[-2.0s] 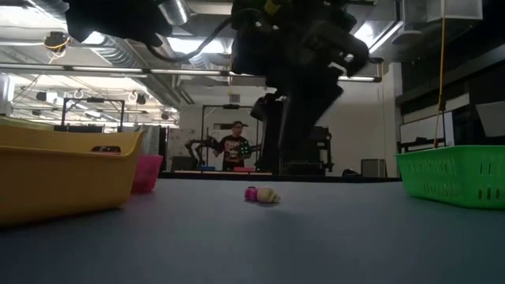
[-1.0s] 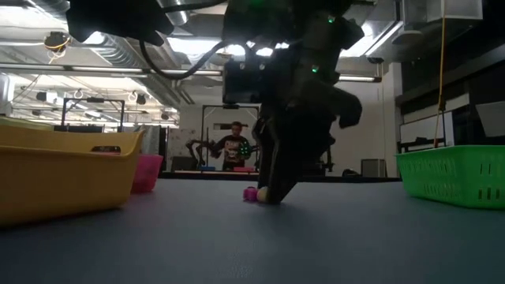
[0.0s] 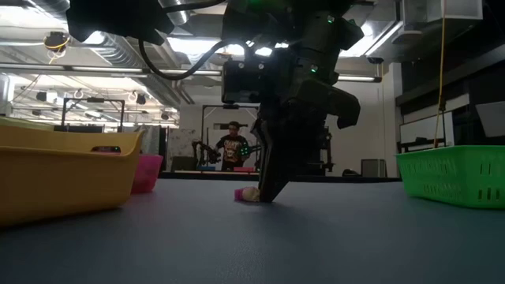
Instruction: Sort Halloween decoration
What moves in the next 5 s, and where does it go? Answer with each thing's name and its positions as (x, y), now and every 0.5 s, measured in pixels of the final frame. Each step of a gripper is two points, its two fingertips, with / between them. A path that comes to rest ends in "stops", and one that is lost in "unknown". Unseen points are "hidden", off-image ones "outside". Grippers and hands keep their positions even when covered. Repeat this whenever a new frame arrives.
cream miniature skull: (252, 194) (251, 194) (249, 194) (249, 196) (249, 196) (247, 196) (247, 196) (209, 151) hidden hidden hidden
robot's left gripper: (166, 43)/(171, 31) (166, 43)/(171, 31) (166, 43)/(171, 31) (166, 43)/(171, 31) (166, 43)/(171, 31) (166, 43)/(171, 31) (139, 52)/(134, 38) (125, 54)/(116, 37) (124, 52)/(111, 38) outside outside
robot's right gripper: (266, 204)/(265, 203) (263, 203)/(262, 202) (256, 202)/(253, 200) (239, 194)/(236, 192) (245, 197)/(242, 195) (242, 194)/(242, 194) (243, 195)/(242, 194) (204, 146)/(204, 147) (157, 98)/(159, 101) (141, 79)/(143, 81) (112, 25)/(115, 29)

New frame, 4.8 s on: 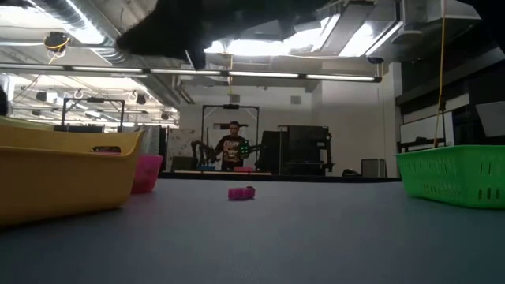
robot's left gripper: outside outside outside outside outside outside outside (294, 52)/(307, 30) (295, 65)/(308, 45) (297, 75)/(310, 57) (287, 92)/(299, 79)
robot's right gripper: (124, 47)/(127, 51) (74, 24)/(78, 28) (36, 65)/(46, 69) (46, 88)/(63, 93) (169, 67)/(170, 72) (297, 7)/(288, 16) outside outside/(433, 12) (434, 24)/(420, 37) (405, 49)/(399, 57) (398, 80)/(393, 85)

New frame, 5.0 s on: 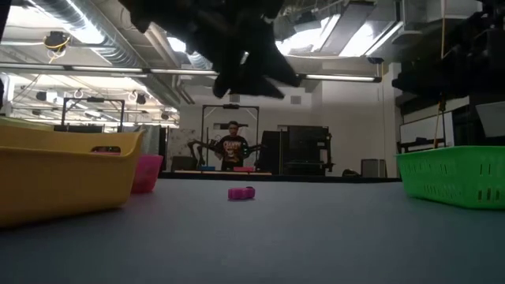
small magenta toy: (241, 193) (241, 193) (241, 193) (241, 193) (241, 193) (241, 193) (244, 188) (248, 149) (191, 81) (80, 71) hidden
robot's left gripper: (287, 92)/(299, 79) (266, 144)/(278, 135) (251, 193)/(263, 193) (240, 199)/(250, 201) (241, 200)/(247, 201) (242, 201)/(244, 201) (245, 198)/(247, 199) (267, 155)/(269, 155) (207, 88)/(206, 86) (65, 72)/(61, 71) outside

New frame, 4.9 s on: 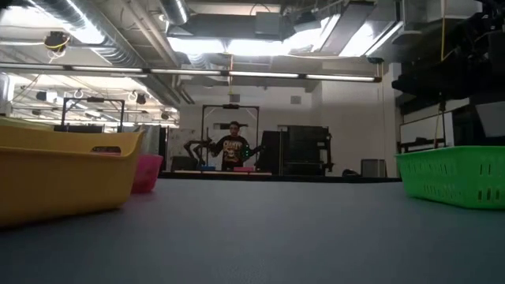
robot's left gripper: outside outside (126, 61)/(122, 61) (200, 86)/(200, 86) (192, 23)/(192, 23) (176, 14)/(176, 14) (146, 53)/(146, 53) (132, 76)/(132, 76) (128, 57)/(128, 57) (130, 57)/(130, 57) (130, 61)/(130, 61)

